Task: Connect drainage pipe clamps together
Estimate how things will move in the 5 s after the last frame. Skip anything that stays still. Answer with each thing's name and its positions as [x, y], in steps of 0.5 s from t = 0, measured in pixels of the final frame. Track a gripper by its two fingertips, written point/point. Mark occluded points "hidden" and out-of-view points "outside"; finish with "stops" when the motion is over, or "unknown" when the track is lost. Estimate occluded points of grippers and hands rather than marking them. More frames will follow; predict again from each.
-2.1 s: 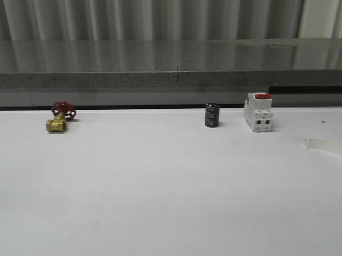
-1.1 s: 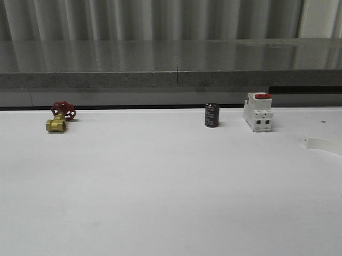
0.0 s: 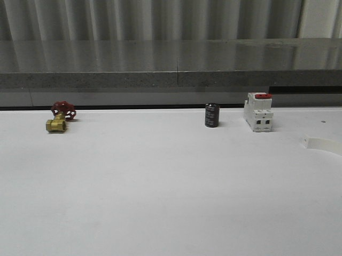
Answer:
white half-ring pipe clamp: hidden hidden hidden hidden hidden hidden hidden hidden hidden [37, 112] [110, 128]
robot's left gripper: outside outside outside outside outside outside outside outside outside [20, 119]/[30, 116] [92, 139]/[102, 138]

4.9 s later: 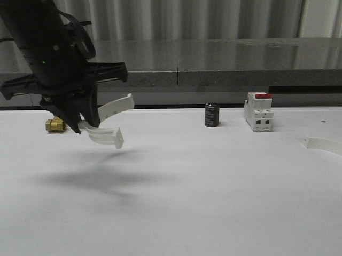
white half-ring pipe clamp: [106, 122] [127, 154] [131, 167] [130, 171] [128, 174] [129, 181] [129, 185] stops
robot's left gripper: [84, 130]/[95, 129] [109, 161]/[119, 160] [109, 177]/[119, 176] [105, 178]/[116, 178] [104, 177]/[115, 177] [88, 176]/[129, 177] [89, 100]/[130, 101] outside outside stops

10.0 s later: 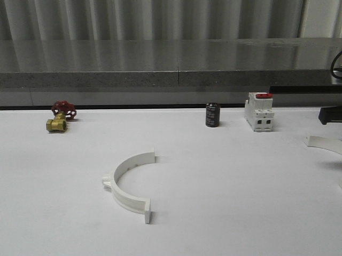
white half-ring pipe clamp: [338, 158] [327, 158] [256, 145] [215, 155] [191, 177] [183, 178] [174, 184] stops
robot's right gripper: outside outside [267, 138]/[281, 138] [228, 143]/[242, 143] [208, 171]/[221, 171] [197, 171]/[211, 171] [190, 178]/[203, 179] [189, 178]/[202, 179] [176, 176]/[211, 178] [163, 129]/[195, 129] [248, 25]/[284, 25]

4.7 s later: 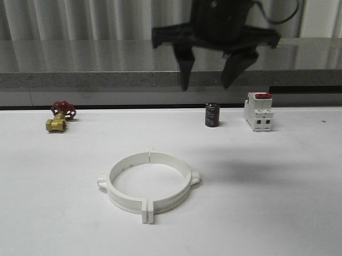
robot's right gripper: [189, 89]/[222, 89] [311, 0]/outside outside stops

